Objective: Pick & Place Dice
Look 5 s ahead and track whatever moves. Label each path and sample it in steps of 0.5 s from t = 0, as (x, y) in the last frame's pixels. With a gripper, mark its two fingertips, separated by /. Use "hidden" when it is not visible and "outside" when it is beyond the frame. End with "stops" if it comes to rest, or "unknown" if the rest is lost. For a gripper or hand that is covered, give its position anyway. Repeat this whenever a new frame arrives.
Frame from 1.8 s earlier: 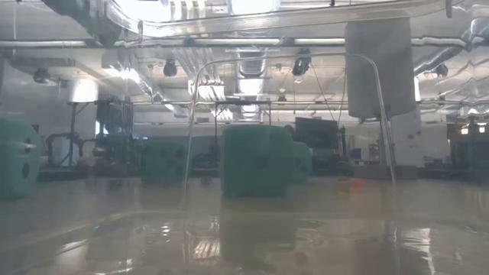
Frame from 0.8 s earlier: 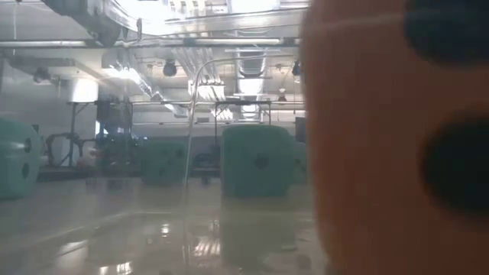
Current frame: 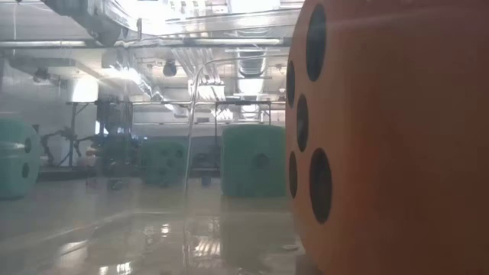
robot gripper: (105, 47)/(112, 44) (105, 47)/(112, 44) (105, 47)/(112, 44) (98, 46)/(105, 43) (90, 45)/(97, 42) (88, 50)/(96, 46) (91, 62)/(98, 59) (92, 67)/(99, 64) (92, 68)/(99, 65) (75, 62)/(83, 59) (51, 52)/(60, 50)

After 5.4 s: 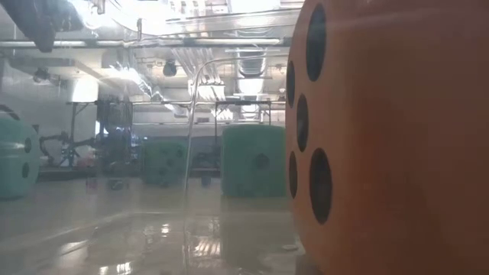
robot gripper: (43, 53)/(51, 50) (44, 57)/(53, 56) (22, 76)/(34, 73) (0, 121)/(15, 119) (0, 132)/(13, 129) (0, 143)/(11, 139) (0, 149)/(11, 143) (0, 152)/(11, 145) (0, 153)/(11, 147) stops

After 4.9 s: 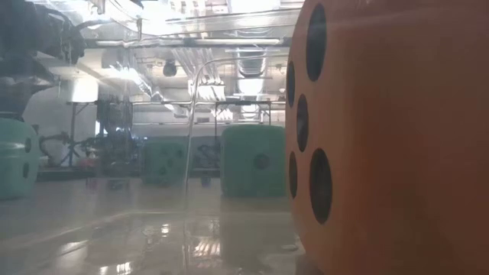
green die: (16, 159) (18, 159) (19, 159) (19, 159) (20, 156) (24, 144) (49, 116) (105, 64) (162, 13) hidden hidden
robot gripper: (0, 155)/(12, 149) (0, 157)/(15, 151) (0, 158)/(17, 153) (0, 158)/(17, 153) (0, 155)/(18, 150) (2, 141)/(22, 139) (2, 133)/(24, 131) outside outside outside outside

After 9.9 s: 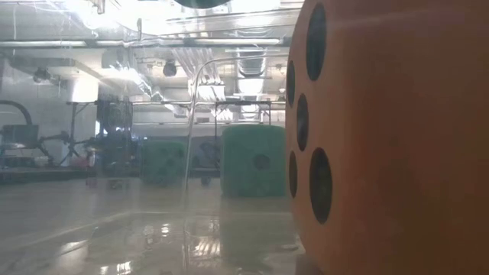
green die: (202, 3) (202, 3) (204, 4) (206, 5) (205, 6) (200, 8) (195, 9) (193, 8) (190, 7) (184, 8) hidden

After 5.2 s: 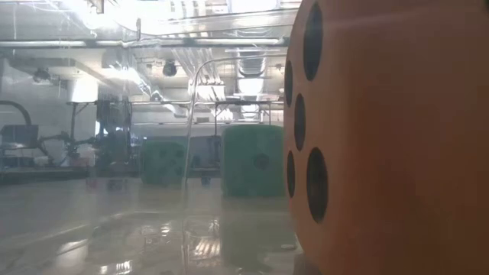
green die: hidden hidden hidden (223, 57) (161, 140) stops
robot gripper: outside outside outside outside outside outside outside (175, 21)/(211, 12) (187, 17)/(213, 3) (187, 17)/(206, 6) (185, 18)/(197, 12)

